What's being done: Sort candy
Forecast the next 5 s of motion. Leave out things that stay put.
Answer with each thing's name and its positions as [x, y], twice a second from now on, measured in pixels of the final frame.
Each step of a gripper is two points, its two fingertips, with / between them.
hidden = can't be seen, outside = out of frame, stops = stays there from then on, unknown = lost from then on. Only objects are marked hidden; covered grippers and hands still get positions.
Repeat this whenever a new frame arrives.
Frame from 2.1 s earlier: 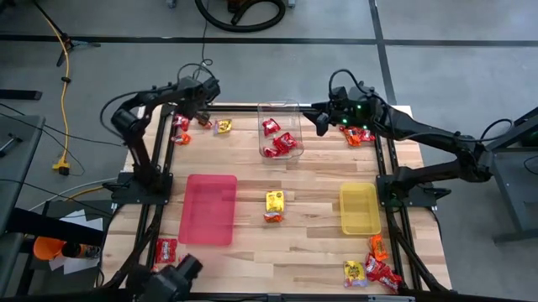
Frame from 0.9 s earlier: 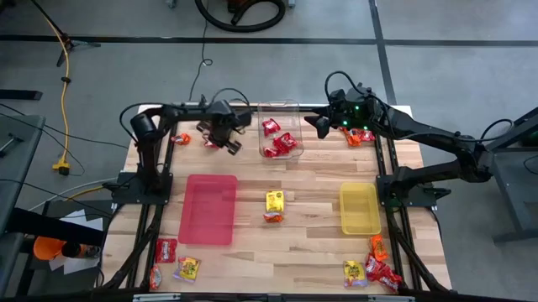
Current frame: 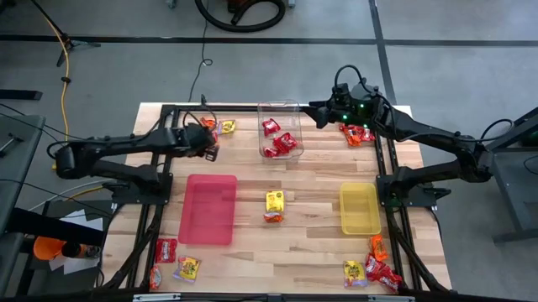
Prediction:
red candy packet: [210, 138] [212, 131] [218, 127] [224, 122] [240, 121] [272, 125] [285, 126] stops
robot's left gripper: [199, 146]/[201, 147] [202, 143]/[210, 145] [201, 151]/[209, 153] [211, 146]/[211, 146] [233, 120]/[233, 120] [270, 126]/[270, 126] [271, 131]/[276, 134] [257, 136]/[261, 143] [245, 146]/[248, 152] stops
robot's right gripper: [302, 108]/[309, 104] [303, 106]/[311, 103] [304, 111]/[312, 107] [304, 111]/[312, 107] [303, 109]/[311, 104] [308, 102]/[312, 97] [315, 101]/[318, 94] [313, 113]/[317, 106] [313, 119]/[317, 113] [329, 120]/[341, 118] [340, 124]/[353, 122]

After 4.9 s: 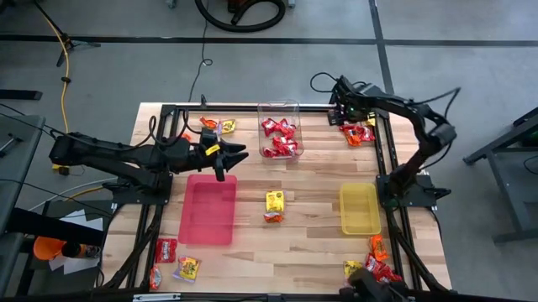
red candy packet: [346, 127] [346, 127] [335, 113] [318, 118] [299, 128] [284, 128] [279, 137] [278, 145] stops
robot's right gripper: [341, 124]/[353, 121] [340, 128]/[351, 126] [340, 115]/[341, 114] [311, 119]/[311, 119] [293, 143]/[293, 142] [283, 125]/[283, 125] [274, 136]/[279, 130] [283, 142]/[284, 132] [295, 161]/[294, 149] [348, 255]/[345, 241] [370, 278]/[372, 262]

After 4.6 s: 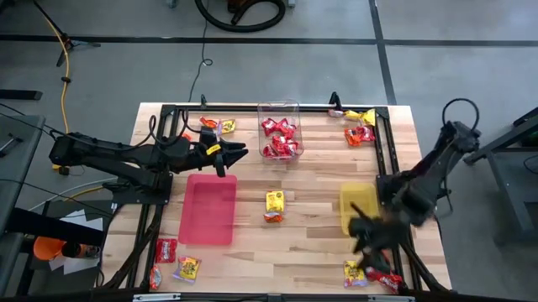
red candy packet: [375, 268] hidden hidden hidden [319, 227] [268, 198] [272, 179] [288, 154] [290, 127] [281, 127] [274, 139]
robot's left gripper: [246, 146]/[248, 151] [246, 147]/[248, 152] [246, 148]/[248, 154] [246, 148]/[248, 154] [248, 155]/[249, 162] [247, 172]/[245, 183] stops
robot's right gripper: [358, 269]/[355, 255] [372, 274]/[375, 259] [371, 275]/[373, 260] [372, 266]/[372, 265] [316, 224]/[316, 224] [261, 197]/[261, 197] [257, 183]/[257, 183] [295, 158]/[295, 158] [285, 117]/[285, 117] [279, 124]/[283, 122] [279, 129]/[285, 122]

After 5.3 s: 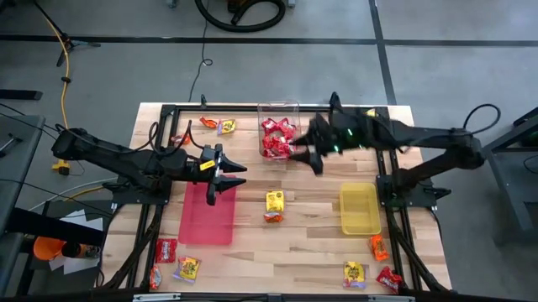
red candy packet: [166, 250] [166, 250] [166, 250] [166, 250] [166, 251] [170, 255] [172, 258] [172, 258] [177, 263] [217, 223] [249, 181]
robot's left gripper: [247, 170]/[246, 180] [209, 194]/[213, 203] [164, 238]/[168, 248] [164, 243]/[169, 252] [167, 242]/[171, 251] [165, 243]/[167, 253] [168, 243]/[165, 253] [169, 248]/[167, 255] [173, 260]/[173, 261] [223, 203]/[223, 204] [255, 166]/[255, 166]
robot's right gripper: [288, 159]/[290, 147] [298, 175]/[303, 161] [301, 177]/[306, 163] [301, 177]/[306, 163] [301, 176]/[306, 162] [301, 175]/[306, 161] [301, 175]/[306, 161] [301, 175]/[306, 161] [301, 175]/[306, 161] [299, 174]/[304, 161] [297, 173]/[301, 159]

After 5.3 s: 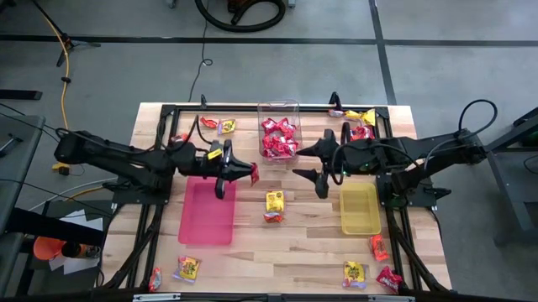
red candy packet: [254, 174] [254, 174] [265, 163] [274, 149] [279, 139] stops
robot's left gripper: [255, 170]/[255, 170] [255, 171]/[255, 171] [256, 168]/[256, 168] [275, 132]/[275, 132] [277, 122]/[281, 128] [267, 144]/[268, 154] [236, 160]/[236, 169] [236, 158]/[236, 168] [229, 140]/[232, 146] [225, 135]/[229, 141] [226, 136]/[230, 142]
robot's right gripper: [294, 170]/[297, 154] [304, 169]/[306, 156] [299, 164]/[302, 151] [300, 160]/[303, 146] [301, 157]/[303, 144] [301, 154]/[304, 143] [300, 156]/[304, 144] [304, 141]/[312, 137] [349, 117]/[362, 115] [357, 123]/[370, 123] [357, 129]/[368, 132]

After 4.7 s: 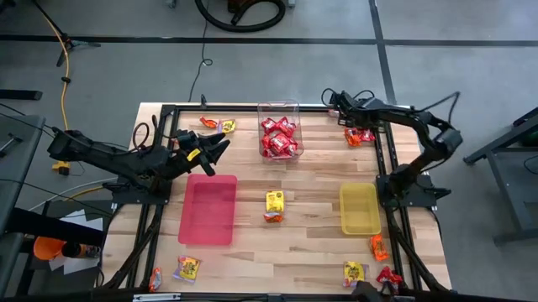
red candy packet: [364, 133] [364, 134] [360, 128] [344, 130] [316, 155] [293, 167] [285, 138] [278, 128] [273, 142] stops
robot's left gripper: [226, 135]/[229, 141] [227, 137]/[230, 143] [226, 136]/[229, 143] [224, 130]/[227, 136] [232, 136]/[234, 145] [242, 169]/[240, 180] [242, 160]/[242, 171] [241, 153]/[242, 163] stops
robot's right gripper: [357, 124]/[370, 127] [359, 129]/[367, 132] [361, 128]/[362, 128] [332, 101]/[332, 101] [309, 153]/[309, 153] [293, 171]/[293, 171] [285, 126]/[285, 126] [277, 127]/[279, 125] [276, 134]/[280, 127] [276, 183]/[284, 178] [271, 201]/[282, 193]

